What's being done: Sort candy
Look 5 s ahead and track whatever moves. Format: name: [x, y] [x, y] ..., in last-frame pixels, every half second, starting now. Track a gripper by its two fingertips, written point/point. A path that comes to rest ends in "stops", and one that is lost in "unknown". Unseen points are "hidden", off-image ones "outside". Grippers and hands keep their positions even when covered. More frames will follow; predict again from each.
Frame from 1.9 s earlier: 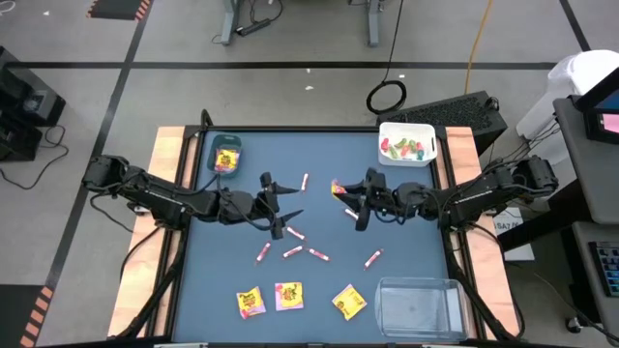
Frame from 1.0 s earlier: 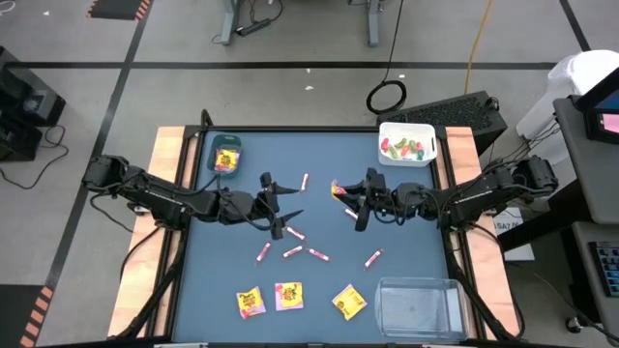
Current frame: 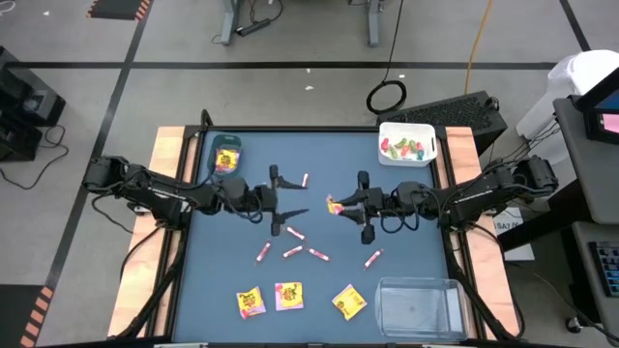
yellow and pink candy packet: [334, 205] [333, 206] [333, 206] [333, 207] hidden hidden [228, 159] stops
robot's left gripper: [308, 189]/[308, 210] [329, 190]/[327, 215] [333, 201]/[330, 218] [332, 203]/[331, 208] [322, 186]/[322, 191] [259, 137]/[262, 141] [230, 138]/[234, 141] [222, 141]/[227, 144] [218, 136]/[229, 144] [233, 143]/[238, 148] [227, 145]/[231, 149]
robot's right gripper: [332, 210]/[332, 205] [331, 211]/[331, 207] [331, 212]/[331, 207] [330, 212]/[331, 200] [337, 207]/[342, 187] stops

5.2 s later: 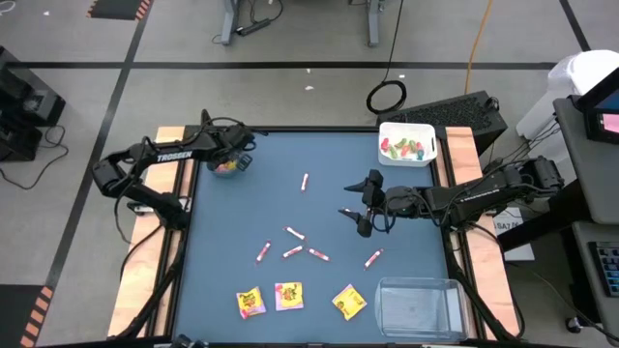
robot's left gripper: [227, 144]/[232, 147] [231, 145]/[236, 149] [261, 157]/[265, 162] [287, 189]/[290, 195] [291, 221]/[292, 229] [289, 237]/[290, 244] [288, 242]/[289, 249] [288, 241]/[289, 249] [290, 235]/[291, 243] [290, 226]/[291, 234] [288, 223]/[289, 231]
robot's right gripper: [339, 210]/[344, 189] [339, 212]/[343, 191] [345, 240]/[345, 220] [351, 268]/[350, 246] [346, 306]/[346, 282] [344, 318]/[344, 293] [347, 313]/[350, 289] [347, 309]/[349, 293] [344, 309]/[344, 300] [331, 284]/[329, 275] [316, 247]/[315, 238]

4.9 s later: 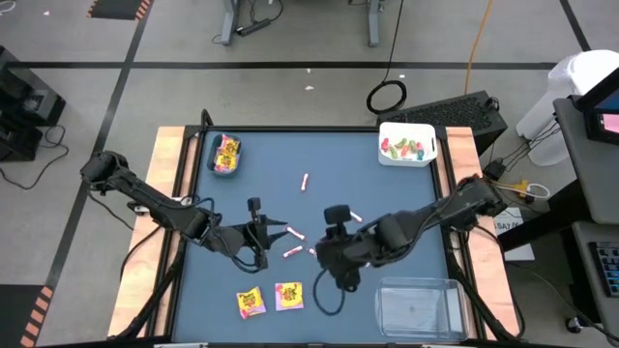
yellow and pink candy packet: hidden [299, 219] [299, 201] [299, 189] [298, 186] [296, 187] [293, 181] [295, 180] [295, 181] [291, 177] [288, 173]
robot's left gripper: [288, 224]/[289, 231] [275, 202]/[278, 209] [281, 189]/[286, 199] [293, 179]/[303, 199] [298, 178]/[305, 190] [300, 185]/[301, 187] [290, 172]/[291, 174] stops
robot's right gripper: [323, 250]/[322, 241] [296, 222]/[297, 213] [297, 201]/[299, 192] [298, 190]/[300, 181] [297, 187]/[300, 179] [295, 192]/[301, 177] [307, 200]/[315, 176] [315, 207]/[322, 185] stops

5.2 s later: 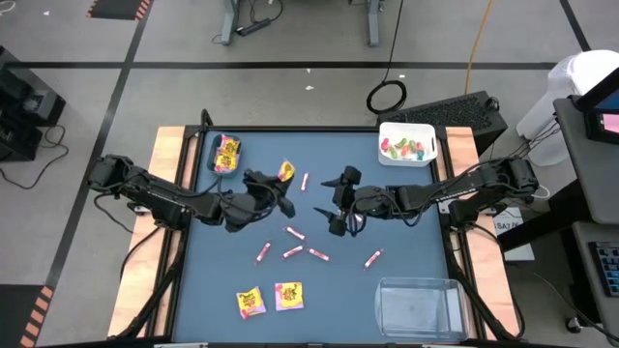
yellow and pink candy packet: [286, 171] [287, 171] [257, 142] hidden hidden hidden hidden hidden hidden hidden [228, 148]
robot's left gripper: [292, 173]/[293, 174] [291, 171]/[293, 172] [261, 138]/[263, 140] [218, 147]/[220, 147] [221, 160]/[223, 161] [216, 160]/[224, 163] [228, 155]/[235, 160] [232, 156]/[233, 157] [231, 155]/[232, 156] [229, 164]/[231, 165] [233, 161]/[235, 162]

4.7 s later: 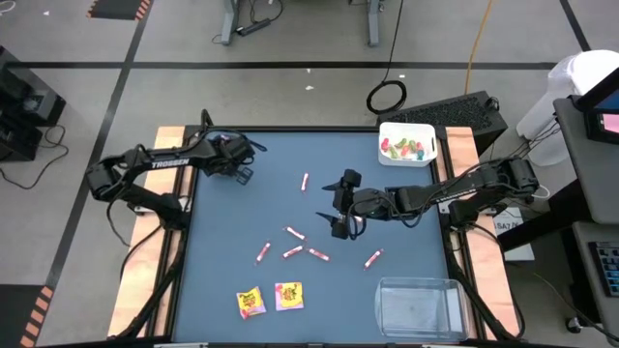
yellow and pink candy packet: [288, 296] [288, 296] [288, 296] [288, 296] [288, 296] [287, 294] [288, 287] [294, 263] [300, 240] [302, 231] [300, 233]
robot's left gripper: [229, 163]/[231, 164] [238, 164]/[240, 164] [259, 192]/[260, 194] [267, 213]/[267, 215] [269, 235]/[269, 237] [269, 243]/[270, 245] [271, 241]/[272, 243] [287, 244]/[287, 246] [291, 240]/[288, 257] [292, 225]/[288, 233] [293, 231]/[293, 232]
robot's right gripper: [317, 212]/[322, 189] [318, 232]/[319, 209] [318, 262]/[318, 239] [301, 292]/[298, 269] [295, 297]/[295, 279] [297, 294]/[297, 286] [293, 286]/[292, 285] [309, 259]/[309, 258] [312, 238]/[312, 236] [309, 228]/[309, 227] [307, 230]/[307, 228]

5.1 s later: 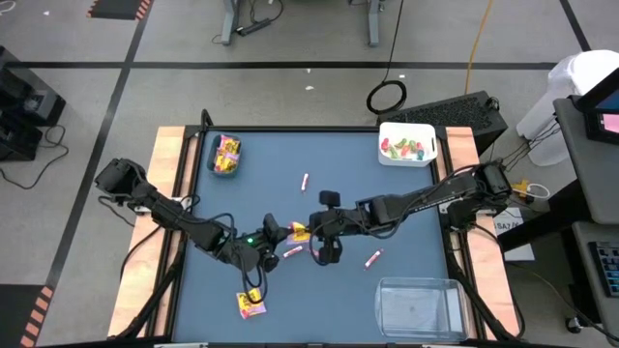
yellow and pink candy packet: [300, 233] [301, 219] [283, 169] [273, 158] [273, 160] [276, 166] [278, 170] [261, 159] [244, 148] [234, 141] hidden
robot's left gripper: [293, 232]/[293, 232] [292, 219]/[292, 220] [276, 172]/[276, 172] [267, 166]/[267, 166] [268, 166]/[268, 166] [270, 172]/[270, 172] [270, 171]/[270, 171] [270, 170]/[270, 170] [244, 140]/[244, 140] [225, 150]/[225, 150] [221, 161]/[222, 161]
robot's right gripper: [307, 230]/[307, 228] [327, 226]/[328, 211] [307, 225]/[309, 211] [301, 218]/[304, 203] [302, 230]/[304, 215] [303, 240]/[304, 225] [303, 239]/[304, 224] [302, 237]/[303, 221] [301, 235]/[303, 219] [300, 223]/[302, 208] [300, 217]/[302, 202]

